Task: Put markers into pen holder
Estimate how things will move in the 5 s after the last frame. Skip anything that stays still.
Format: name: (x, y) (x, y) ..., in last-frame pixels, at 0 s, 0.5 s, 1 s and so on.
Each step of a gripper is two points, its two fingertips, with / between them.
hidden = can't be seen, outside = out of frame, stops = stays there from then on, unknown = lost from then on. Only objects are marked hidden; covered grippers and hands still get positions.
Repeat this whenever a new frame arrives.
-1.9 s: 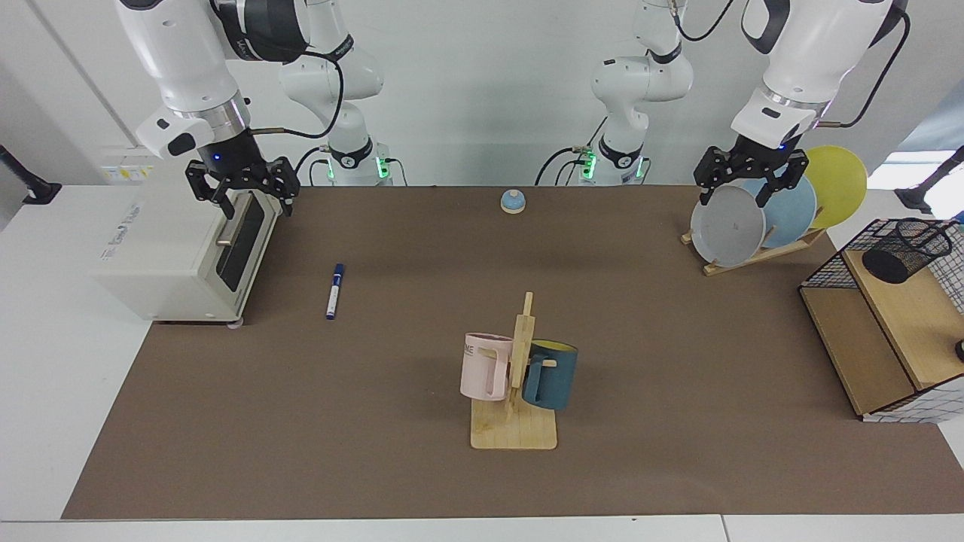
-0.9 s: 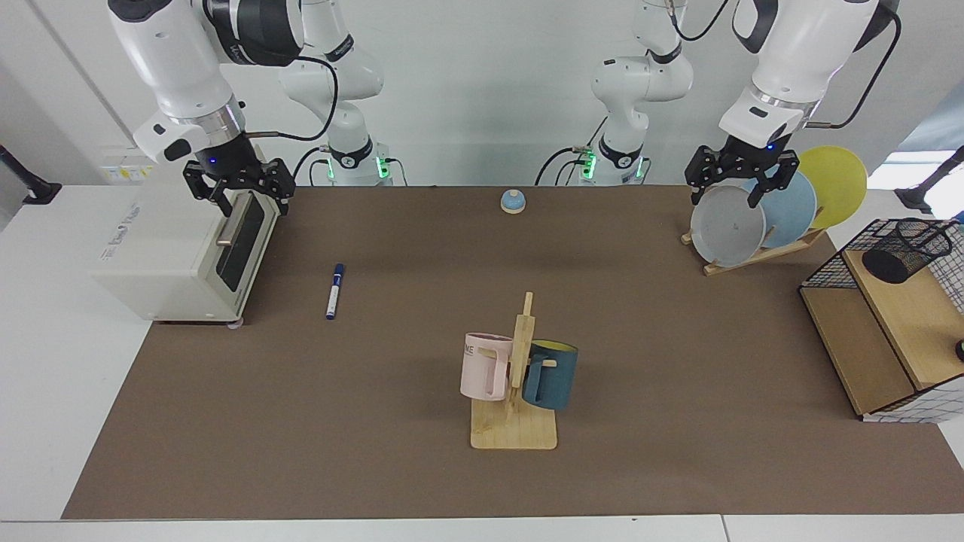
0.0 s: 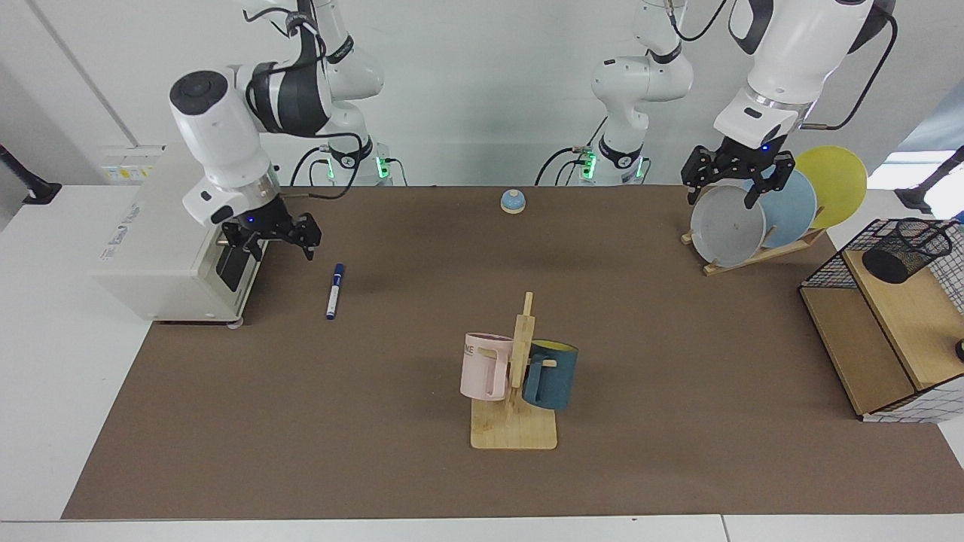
blue and white marker: (334, 291) (334, 291) (334, 291) (334, 291) (347, 285) (379, 261) (459, 217) (516, 203) (538, 201) (533, 202) (525, 200)
left gripper: (253, 260)/(312, 257) (308, 302)/(348, 302) (316, 304)/(344, 304) (323, 306)/(341, 306) (338, 300)/(349, 300) (365, 274)/(376, 277) (431, 233)/(443, 237) (483, 219)/(494, 223) (505, 215)/(515, 220) stops
right gripper: (691, 203)/(749, 208) (655, 188)/(709, 212) (627, 180)/(671, 210) (606, 178)/(641, 213) (602, 183)/(628, 219) (603, 185)/(624, 223) (595, 182)/(616, 219) (564, 173)/(595, 202) (545, 171)/(577, 198) (542, 177)/(564, 207) (540, 179)/(554, 207)

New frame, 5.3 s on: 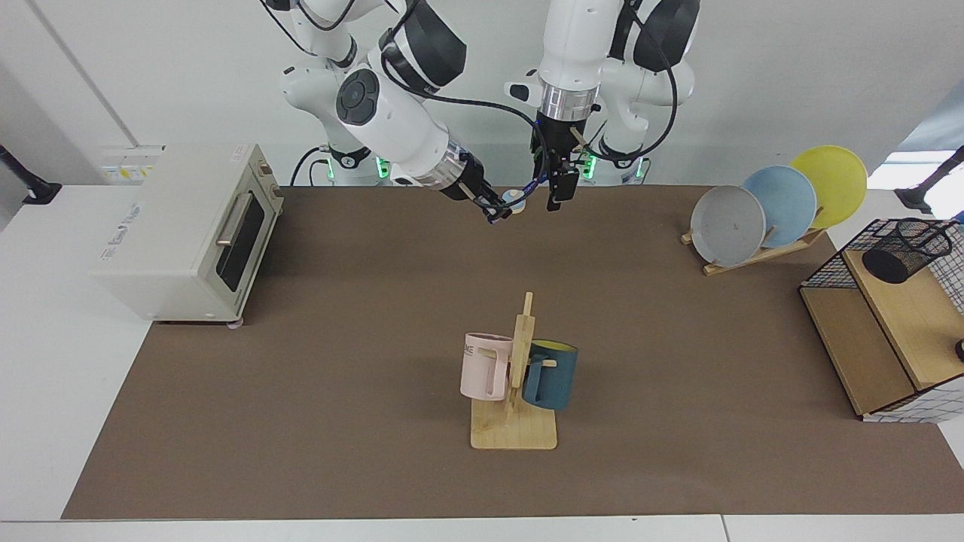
blue and white marker: (520, 197) (518, 197) (518, 197) (518, 196) (518, 196) (518, 196) (557, 208) (690, 232) (790, 232) (892, 211) hidden
left gripper: (494, 212)/(503, 217) (491, 212)/(500, 217) (491, 214)/(500, 218) (491, 212)/(500, 217) (491, 212)/(501, 217) (491, 212)/(502, 217) (487, 217)/(495, 226) (387, 211)/(429, 229) (291, 228)/(347, 234) (243, 225)/(305, 228) (241, 223)/(303, 225)
right gripper: (541, 179)/(551, 209) (541, 178)/(548, 208) (539, 178)/(544, 197) (538, 179)/(544, 193) (538, 178)/(544, 190) (539, 176)/(545, 187) (579, 187)/(587, 196) (714, 209)/(723, 218) (819, 209)/(828, 218) (875, 202)/(884, 211) outside

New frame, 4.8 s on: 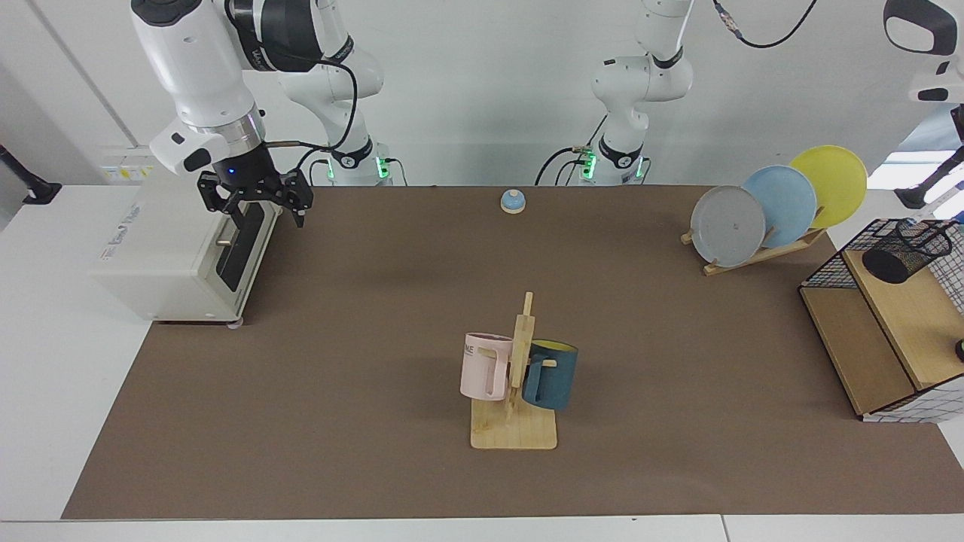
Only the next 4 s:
blue and white marker: (953, 193) hidden (951, 229) (941, 238) (911, 241) stops
right gripper: outside outside outside outside (910, 212)/(952, 233) (846, 230)/(897, 258) (744, 243)/(799, 263) (697, 245)/(752, 258) (711, 225)/(769, 232)

